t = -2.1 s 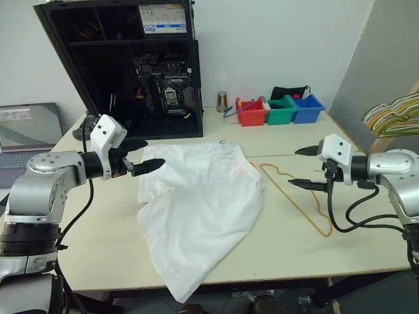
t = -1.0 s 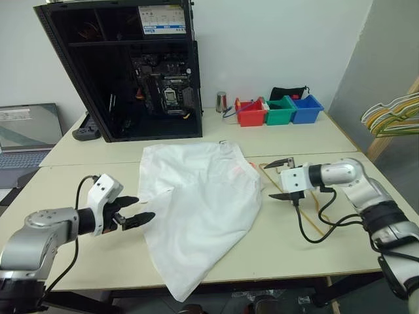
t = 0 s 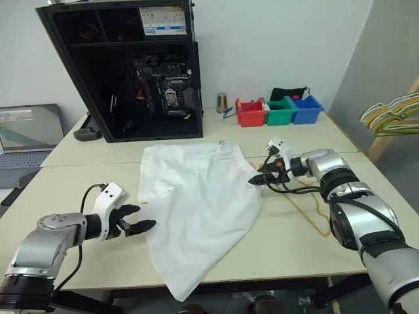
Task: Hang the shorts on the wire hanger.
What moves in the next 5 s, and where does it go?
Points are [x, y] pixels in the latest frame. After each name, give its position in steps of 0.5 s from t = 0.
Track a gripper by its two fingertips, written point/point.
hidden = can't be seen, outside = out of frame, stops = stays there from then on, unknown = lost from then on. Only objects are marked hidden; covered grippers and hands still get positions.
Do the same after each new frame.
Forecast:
white shorts: [195, 205] [192, 205] [192, 205] [193, 204] [193, 201] [190, 198] [189, 197] [191, 197] [201, 194] [208, 194] [208, 195]
yellow wire hanger: [302, 194] [299, 192] [299, 192] [299, 192] [297, 192] [290, 191] [286, 191] [289, 191] [301, 194] [309, 197] [309, 197]
left gripper: [141, 208]/[156, 222] [140, 207]/[156, 222] [143, 210]/[155, 221] [149, 211]/[154, 216] [152, 205]/[154, 206] [151, 186]/[152, 188] [145, 171]/[147, 176] [129, 169]/[136, 187] [149, 226]/[154, 250] [142, 229]/[146, 250] [147, 232]/[148, 246]
right gripper: [257, 171]/[248, 182] [255, 171]/[244, 180] [251, 174]/[243, 182] [250, 177]/[246, 181] [252, 180]/[251, 182] [249, 193]/[248, 195] [252, 194]/[248, 199] [272, 176]/[260, 191] [248, 189]/[253, 214] [252, 203]/[259, 224] [258, 207]/[262, 222]

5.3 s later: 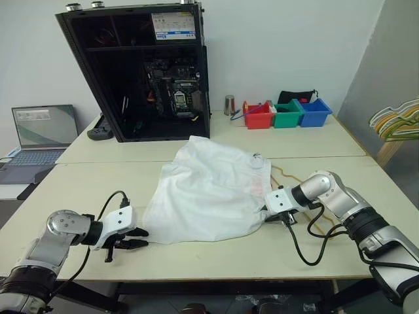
white shorts: [208, 195] [205, 208] [205, 213] [205, 212] [204, 213] [197, 213] [195, 213] [200, 212] [194, 213] [192, 215] [189, 216]
yellow wire hanger: [309, 197] [312, 201] [313, 202] [315, 202] [314, 201] [306, 197] [303, 196] [318, 192] [319, 172] [283, 142] [255, 133]
left gripper: [149, 234]/[149, 243] [141, 253]/[142, 258] [139, 258]/[137, 268] [139, 241]/[131, 267] [216, 180]/[223, 203] [237, 181]/[244, 205] [235, 179]/[243, 203] [233, 178]/[241, 201] [224, 145]/[233, 166] [207, 131]/[217, 151] [205, 140]/[214, 160]
right gripper: [261, 209]/[264, 221] [267, 229]/[268, 236] [265, 234]/[269, 248] [280, 217]/[287, 242] [328, 203]/[319, 218] [348, 208]/[335, 218] [337, 210]/[331, 215] [344, 215]/[341, 218] [350, 193]/[349, 196] [322, 145]/[322, 148] [296, 123]/[297, 126]

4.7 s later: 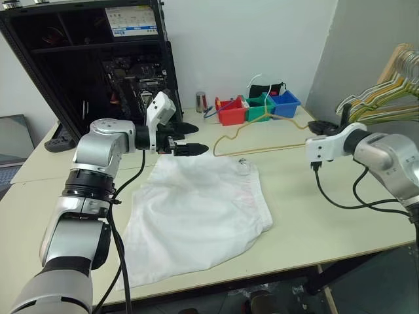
yellow wire hanger: [265, 130] [249, 135] [245, 132] [245, 131] [247, 135] [250, 143] [252, 149] [251, 150] [255, 153] [277, 163] [299, 174]
left gripper: [199, 129]/[209, 148] [209, 147]/[217, 168] [213, 159]/[216, 170] [213, 164]/[214, 167] [212, 161]/[212, 163] [211, 156]/[212, 159] [212, 154]/[212, 156] [212, 153]/[213, 156] [211, 154]/[212, 159] [204, 159]/[208, 175] [197, 165]/[204, 191]
right gripper: [308, 123]/[308, 126] [288, 122]/[289, 126] [286, 117]/[286, 120] [284, 116]/[285, 118] [288, 121]/[287, 128] [294, 129]/[291, 145] [298, 137]/[295, 156] [297, 145]/[295, 155] [300, 156]/[298, 160] [316, 182]/[314, 186] [331, 209]/[330, 212]

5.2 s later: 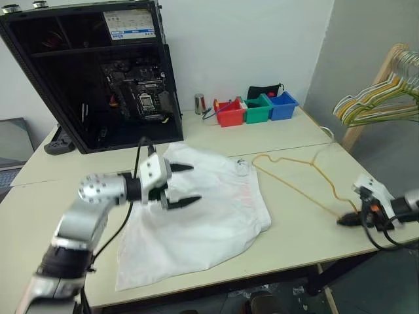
white shorts: [191, 216] [199, 213] [204, 212] [205, 211] [207, 210] [211, 208] [212, 207] [211, 200] [210, 188] [203, 190] [194, 195]
yellow wire hanger: [308, 179] [316, 193] [325, 206] [322, 206] [310, 207] [297, 202] [292, 189] [277, 167] [255, 138] [236, 139] [221, 143]
left gripper: [194, 167]/[202, 197] [200, 178]/[210, 209] [197, 183]/[208, 212] [194, 182]/[206, 211] [193, 181]/[203, 211] [191, 180]/[201, 211] [190, 181]/[201, 212] [182, 151]/[192, 181] [168, 100]/[179, 129] [182, 99]/[191, 127] [190, 121]/[194, 145]
right gripper: [338, 220]/[336, 222] [341, 246]/[340, 248] [348, 259]/[347, 262] [344, 261]/[342, 263] [331, 262]/[330, 264] [315, 252]/[313, 254] [304, 234]/[303, 235] [296, 203]/[295, 205] [288, 166]/[286, 168] [278, 154]/[277, 157] [269, 150]/[268, 153]

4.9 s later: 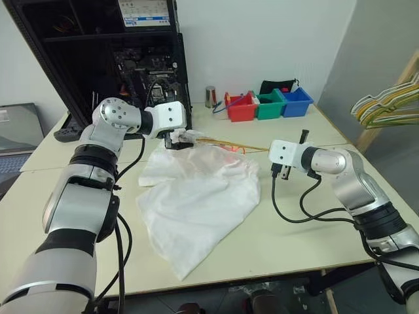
white shorts: [195, 195] [190, 196] [186, 196] [184, 195] [184, 195] [182, 195] [182, 196] [182, 198] [182, 204] [180, 210] [178, 212]
yellow wire hanger: [223, 143] [218, 142] [217, 137] [215, 134] [211, 132] [209, 131] [209, 135] [208, 140] [215, 156] [203, 153] [186, 141]
left gripper: [190, 118]/[194, 145] [189, 133]/[190, 142] [192, 127]/[192, 142] [190, 122]/[191, 144] [187, 119]/[189, 146] [187, 121]/[190, 149] [187, 130]/[188, 142] [185, 139]/[186, 142] [183, 157]/[184, 160] [177, 167]/[178, 169] [171, 167]/[172, 169]
right gripper: [270, 150]/[270, 154] [265, 148]/[265, 151] [267, 144]/[266, 147] [264, 141]/[264, 144] [261, 138]/[260, 141] [259, 136]/[259, 139] [259, 138]/[259, 141] [258, 142]/[258, 146] [272, 141]/[268, 159] [269, 160]/[260, 181] [249, 180]/[238, 195]

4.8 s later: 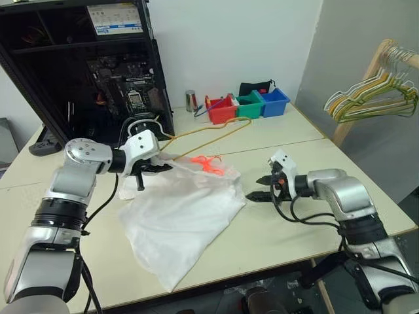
white shorts: [178, 212] [178, 212] [181, 212] [189, 214] [194, 217] [194, 219] [194, 219] [195, 219] [215, 213] [217, 211] [218, 211]
yellow wire hanger: [187, 141] [185, 142] [185, 146] [186, 155] [189, 170] [191, 178] [191, 181] [192, 184] [211, 184] [213, 181] [215, 181]
left gripper: [172, 166]/[173, 168] [169, 169]/[171, 170] [169, 172]/[170, 174] [171, 179]/[172, 181] [167, 190]/[168, 192] [166, 192]/[167, 194] [164, 190]/[165, 192] [164, 190]/[165, 192] [185, 188]/[185, 190] [185, 181]/[186, 183] [187, 181]/[188, 183]
right gripper: [255, 181]/[245, 196] [240, 178]/[229, 193] [235, 178]/[226, 188] [243, 176]/[239, 180] [245, 177]/[244, 179] [245, 182]/[244, 183] [245, 183]/[244, 185] [245, 185]/[244, 187] [241, 177]/[239, 179] [257, 167]/[251, 182] [262, 167]/[257, 188]

